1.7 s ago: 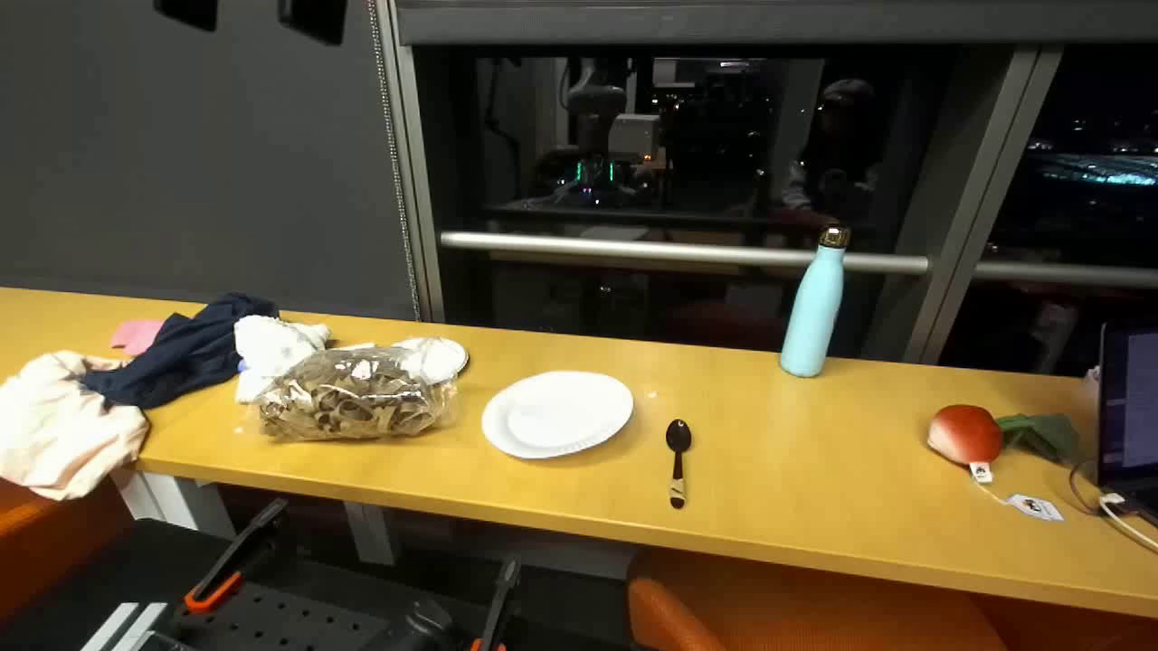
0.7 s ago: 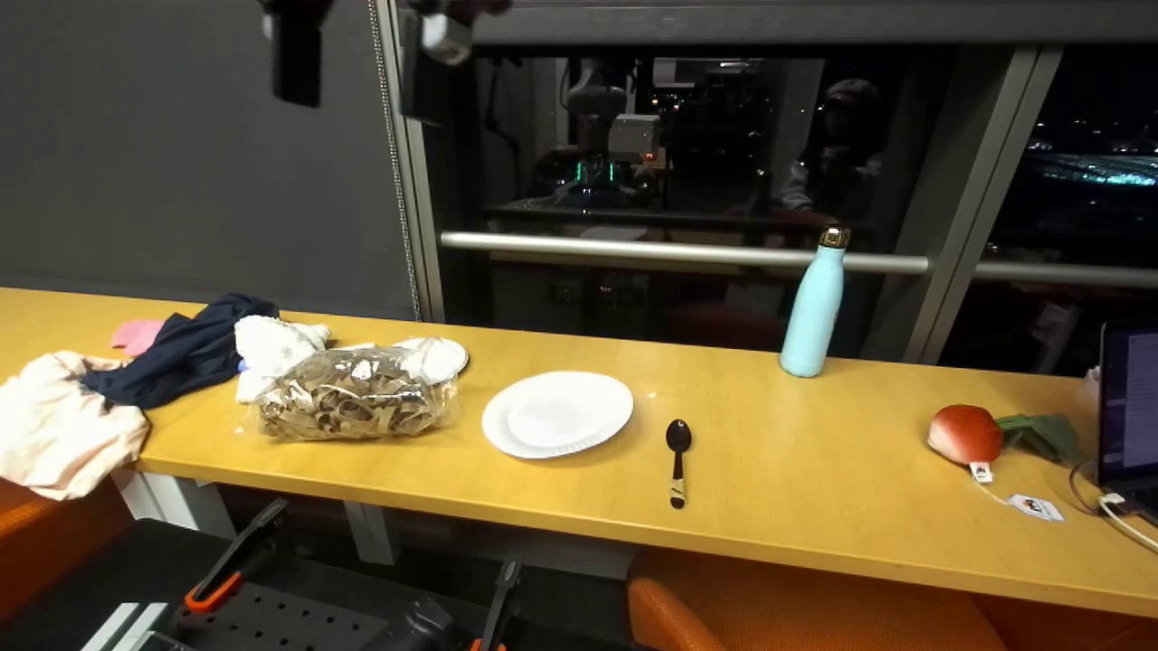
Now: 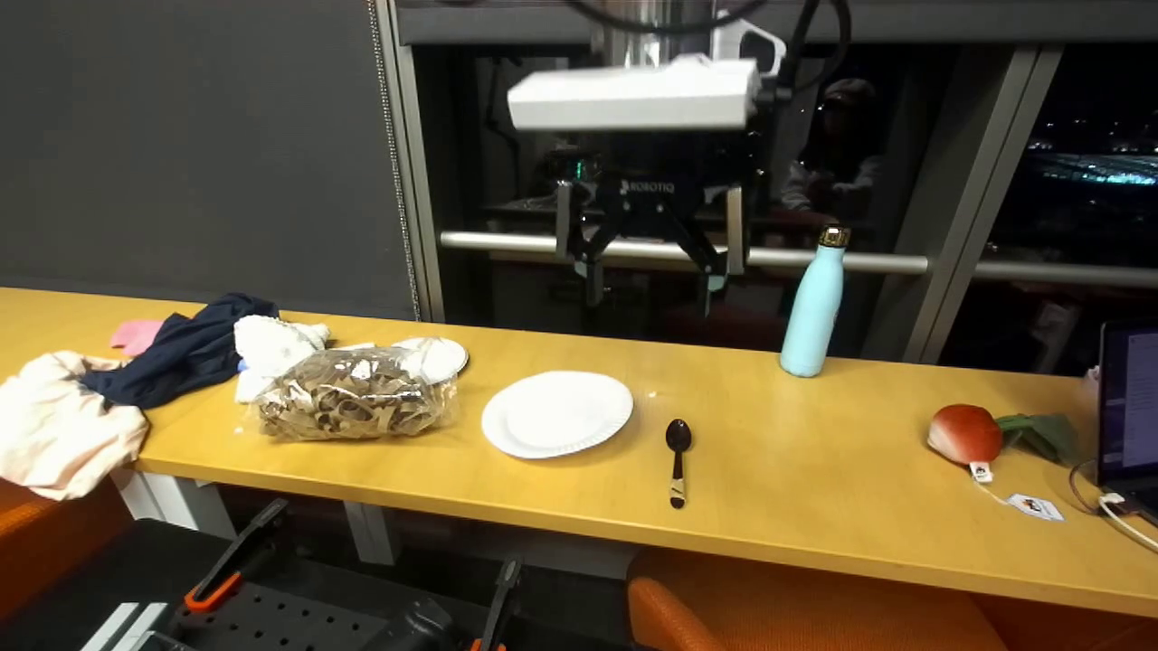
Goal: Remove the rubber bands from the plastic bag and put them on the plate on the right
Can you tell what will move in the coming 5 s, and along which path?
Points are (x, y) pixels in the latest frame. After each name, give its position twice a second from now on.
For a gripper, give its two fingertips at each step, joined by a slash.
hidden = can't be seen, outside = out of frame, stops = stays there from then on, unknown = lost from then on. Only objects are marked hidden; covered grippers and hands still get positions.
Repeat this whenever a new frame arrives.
gripper: (697, 316)/(599, 303) (638, 379)/(563, 365) (584, 379)/(532, 373) (525, 362)/(512, 361) (478, 367)/(478, 366) (439, 384)/(438, 384) (442, 405)/(442, 405) (456, 402)/(456, 402) (438, 379)/(437, 379) (419, 392)/(418, 393) (421, 388)/(402, 393)

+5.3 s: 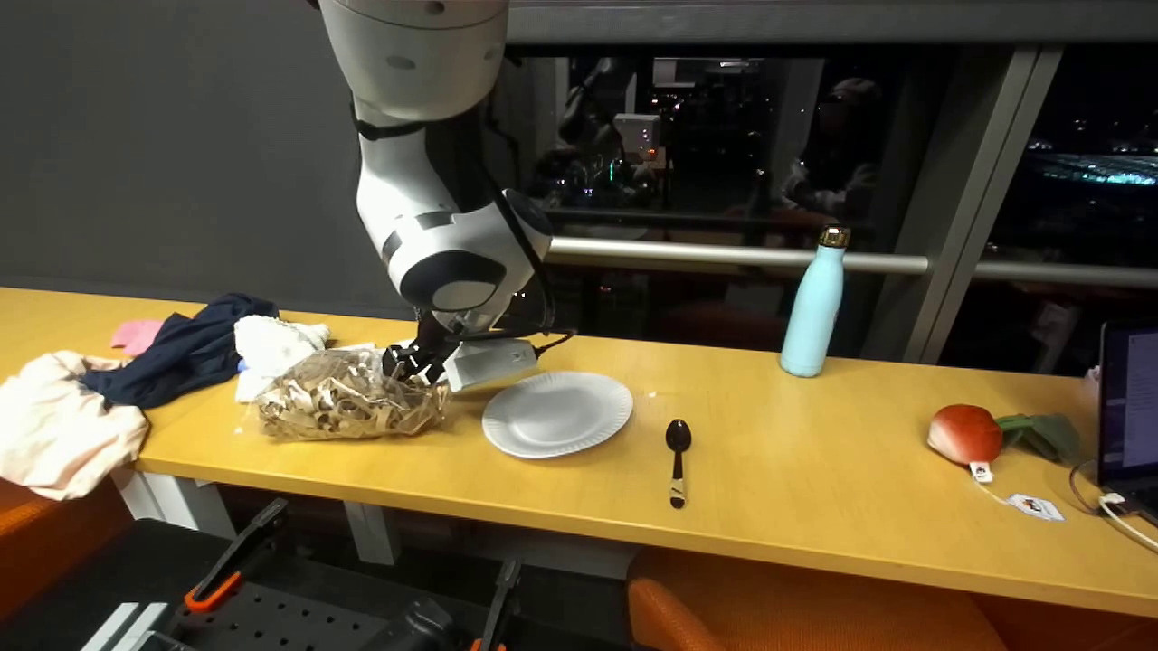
large clump of tan rubber bands: (384, 407) (378, 408) (372, 410) (373, 411) (381, 411) (394, 413) (433, 425) (488, 425) (544, 425) (574, 422) (574, 417)
tan rubber band: (409, 412) (403, 414) (398, 415) (399, 416) (404, 416) (409, 417) (426, 421) (443, 417) (461, 413) (470, 410) (470, 408)
gripper: (427, 379)/(391, 389) (423, 380)/(375, 393) (413, 391)/(365, 402) (403, 403)/(377, 408) (393, 402)/(387, 403) (393, 399)/(387, 399) (441, 414)/(434, 414) (472, 402)/(465, 403) (526, 419)/(518, 420) (611, 410)/(604, 411) (608, 387)/(602, 389)

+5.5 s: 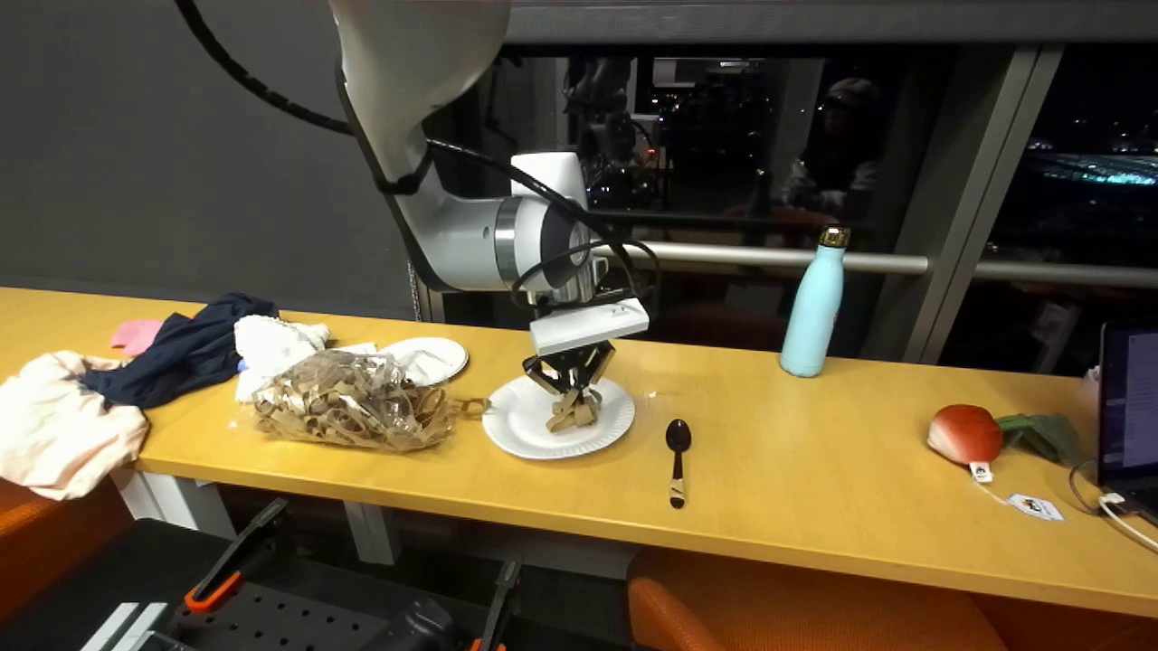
gripper: (579, 405)/(573, 407) (585, 406)/(558, 414) (596, 378)/(542, 395) (576, 367)/(520, 382) (515, 385)/(483, 390) (499, 394)/(498, 394) (475, 389)/(475, 389) (468, 389)/(467, 389) (447, 391)/(447, 391) (423, 390)/(422, 390) (404, 386)/(403, 386)

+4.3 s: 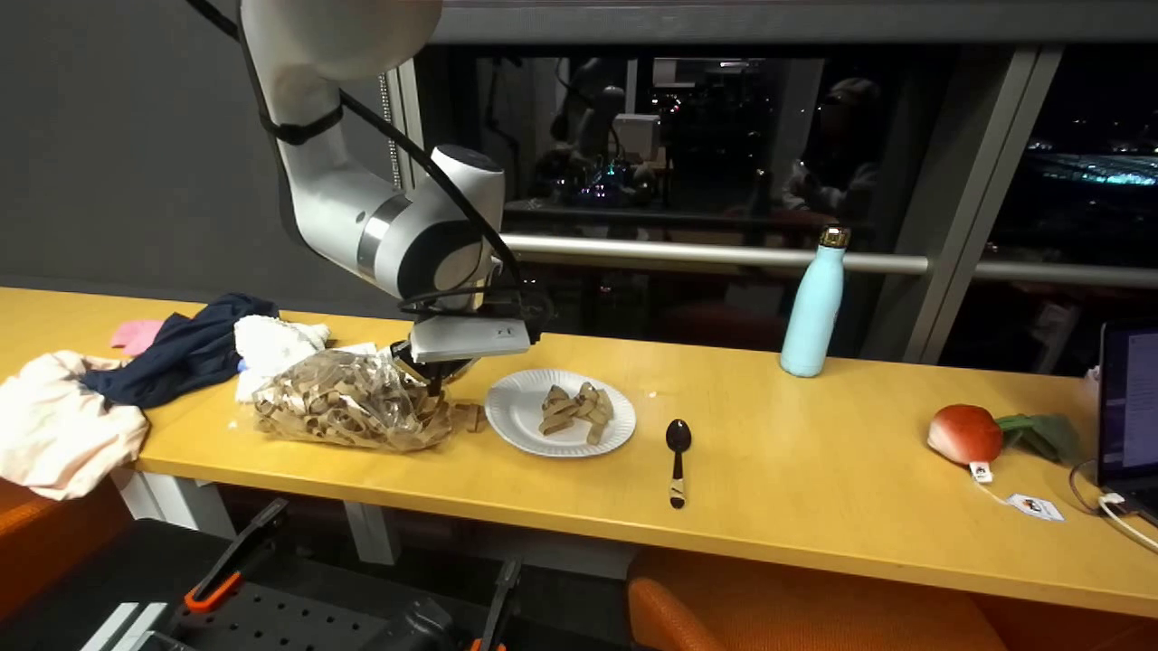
small clump of tan rubber bands: (384, 416) (384, 416) (384, 416) (379, 414) (375, 414) (372, 414) (374, 414) (377, 413) (381, 408) (395, 404) (435, 399)
gripper: (434, 390)/(433, 390) (407, 384)/(407, 384) (400, 396)/(399, 396) (401, 388)/(381, 389) (414, 386)/(361, 389) (406, 396)/(361, 397) (389, 402)/(377, 402) (384, 397)/(381, 397) (379, 392)/(376, 391) (390, 394)/(386, 394) (440, 391)/(437, 391)

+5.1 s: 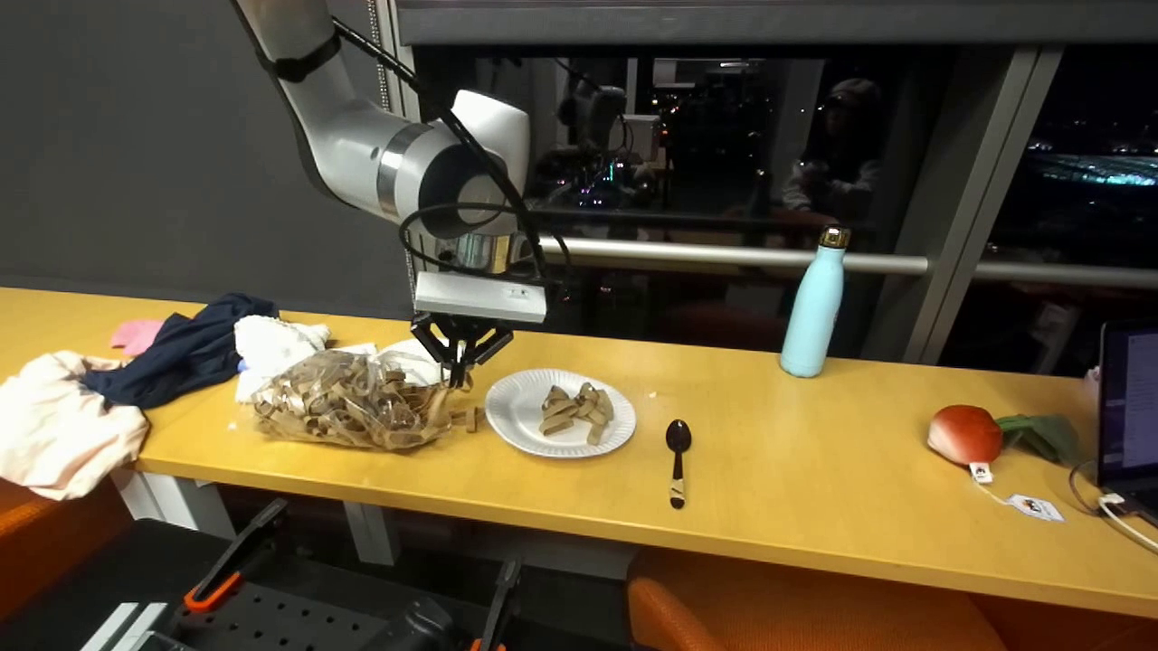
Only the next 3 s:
small clump of tan rubber bands: (445, 398) (502, 406) (542, 411) (567, 412) (575, 416) stops
gripper: (456, 382)/(453, 382) (500, 381)/(497, 381) (556, 391)/(552, 392) (572, 390)/(569, 390) (584, 403)/(581, 403) (580, 393)/(549, 394) (572, 376)/(512, 378)

